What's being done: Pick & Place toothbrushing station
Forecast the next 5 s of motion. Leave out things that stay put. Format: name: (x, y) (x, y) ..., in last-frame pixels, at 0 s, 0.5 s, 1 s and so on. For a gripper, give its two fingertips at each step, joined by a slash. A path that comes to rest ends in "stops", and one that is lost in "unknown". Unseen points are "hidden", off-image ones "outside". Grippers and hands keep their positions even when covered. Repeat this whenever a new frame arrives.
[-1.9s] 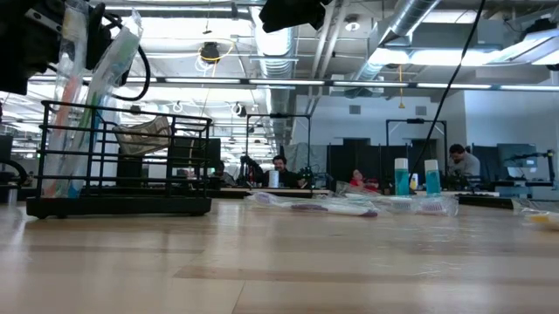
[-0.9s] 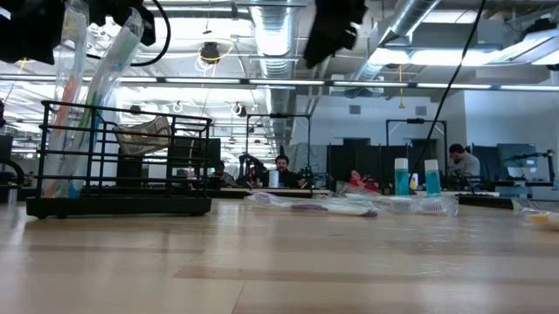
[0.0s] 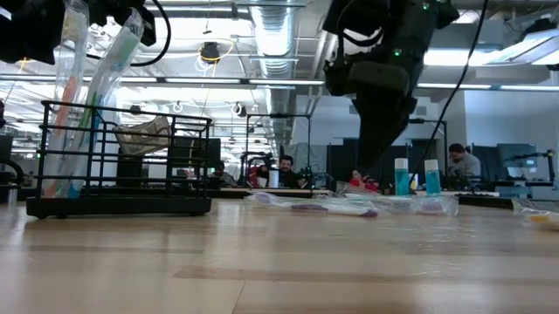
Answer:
wrapped purple and white toothbrush: (313, 205) (311, 203) (310, 203) (310, 203) (303, 118) (296, 58) (289, 39) (282, 19) (276, 6) stops
robot's right gripper: (360, 168)/(364, 170) (361, 219)/(364, 217) (360, 221)/(363, 220) (362, 213)/(362, 213) (345, 137)/(345, 137) (305, 57)/(305, 57) (289, 30)/(289, 30) (287, 23)/(287, 23) (284, 15)/(284, 16) stops

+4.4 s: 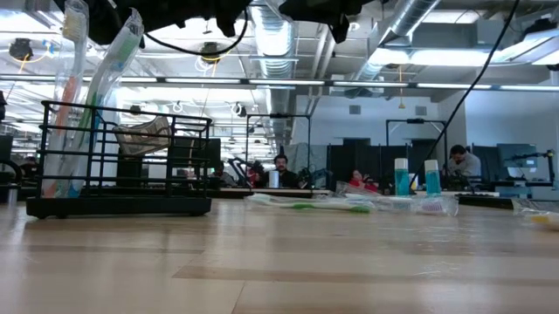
wrapped purple and white toothbrush: (273, 3) (273, 3) (265, 3) (229, 2) (187, 8) (150, 18) (113, 28) (103, 42) (100, 56) (96, 70) (93, 85)
robot's left gripper: outside outside outside outside outside outside outside (113, 7)/(110, 4) (115, 45)/(113, 44) (114, 75)/(112, 74) (107, 95)/(104, 93)
robot's right gripper: (281, 14)/(281, 14) (281, 14)/(281, 14) (281, 10)/(282, 17) (282, 9)/(282, 17) (285, 18)/(286, 25) (284, 23)/(285, 30) stops

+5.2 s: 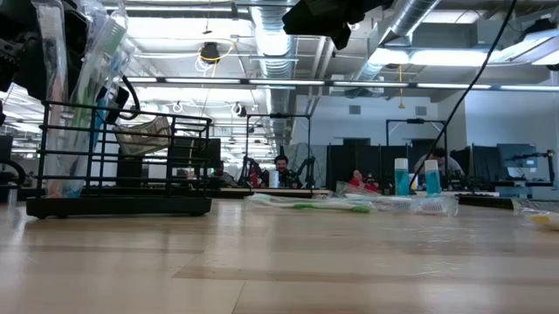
wrapped purple and white toothbrush: (93, 89) (89, 99) (90, 101) (91, 101) (93, 101) (91, 99) (88, 96) stops
robot's left gripper: (106, 95)/(103, 93) (105, 114)/(102, 113) (111, 113)/(99, 107) (118, 107)/(99, 97) (127, 90)/(106, 77) (126, 71)/(104, 56) (122, 61)/(99, 46) (131, 67)/(97, 43) (113, 49)/(77, 27) (115, 65)/(98, 55) (109, 45)/(94, 36)

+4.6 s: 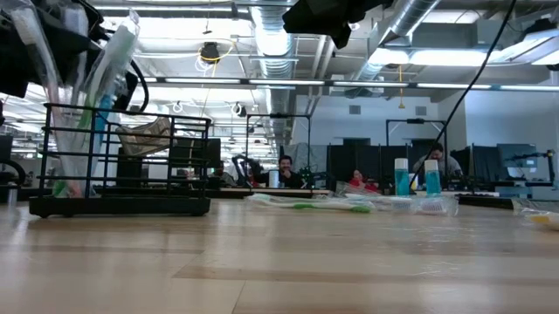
wrapped purple and white toothbrush: (82, 96) (86, 97) (89, 99) stops
robot's left gripper: (110, 59)/(95, 49) (113, 45)/(98, 35) (128, 37)/(98, 18) outside outside (241, 13)/outside (263, 40)/(257, 26) stops
robot's right gripper: (284, 22)/(285, 29) (284, 22)/(285, 29) (284, 22)/(285, 29) (284, 22)/(285, 29) (305, 59)/(305, 65) (357, 110)/(357, 113) (406, 139)/(407, 141) (441, 184)/(442, 183) (445, 197)/(446, 197) (457, 226)/(458, 224) (442, 202)/(442, 202)

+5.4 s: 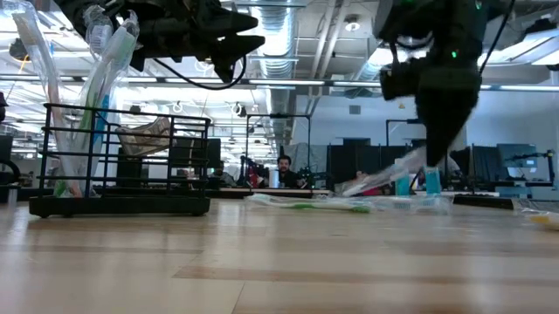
wrapped toothbrush with purple bristles: (400, 167) (361, 120) (329, 86) (296, 52) (272, 31) (255, 18) (251, 10) (255, 10) (257, 8) (240, 1) (236, 0)
robot's left gripper: (262, 38)/(255, 23) (261, 37)/(255, 22) (261, 37)/(255, 23) (262, 33)/(255, 20) (262, 32)/(255, 19) (260, 25)/(250, 11) (251, 11)/(245, 6) (252, 16)/(252, 16) (253, 12)/(253, 12) outside outside
robot's right gripper: (430, 167)/(430, 167) (382, 85)/(382, 85) (344, 18)/(344, 18) outside outside outside outside outside outside outside outside

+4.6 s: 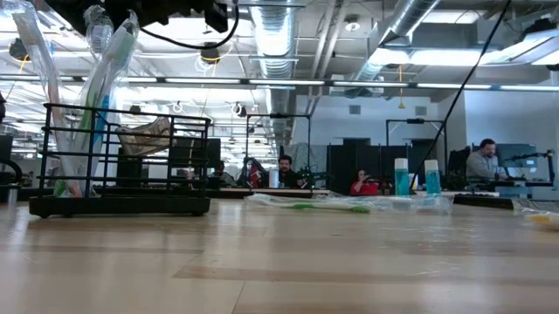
wrapped toothbrush with purple bristles: (236, 0) (236, 0) (236, 0) (234, 1) (241, 2) (234, 19) (220, 43) (209, 68) (204, 81) (199, 89) (193, 98)
robot's right gripper: outside outside outside outside outside outside (215, 28)/(215, 28) (204, 44)/(204, 44) (194, 62)/(194, 64) (196, 69)/(197, 72) (194, 65)/(197, 73)

